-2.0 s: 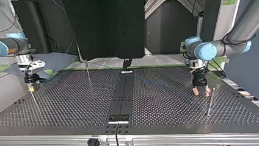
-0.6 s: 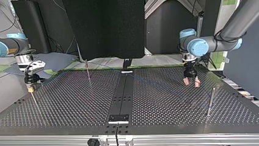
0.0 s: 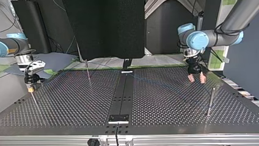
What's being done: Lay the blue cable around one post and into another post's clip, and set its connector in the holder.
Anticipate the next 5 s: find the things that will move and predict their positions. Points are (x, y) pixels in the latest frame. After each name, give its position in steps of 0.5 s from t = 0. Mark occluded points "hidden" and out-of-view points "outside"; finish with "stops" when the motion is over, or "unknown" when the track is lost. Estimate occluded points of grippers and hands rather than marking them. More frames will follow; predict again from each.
robot's left gripper: (196, 78) (195, 70) (209, 77) (233, 84) (235, 97) (234, 102) (218, 92) (213, 84) (210, 78) (212, 77) (217, 76)

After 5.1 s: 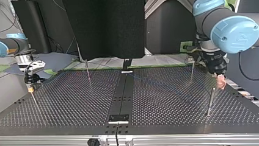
robot's left gripper: (217, 76) (217, 76) (215, 76) (195, 72) (171, 60) (160, 45) (153, 29) (150, 16) (145, 30) (143, 35) (141, 39)

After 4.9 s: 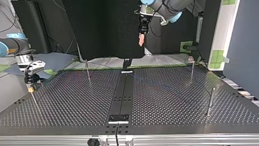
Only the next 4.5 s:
robot's left gripper: (142, 38) (142, 41) (142, 43) stops

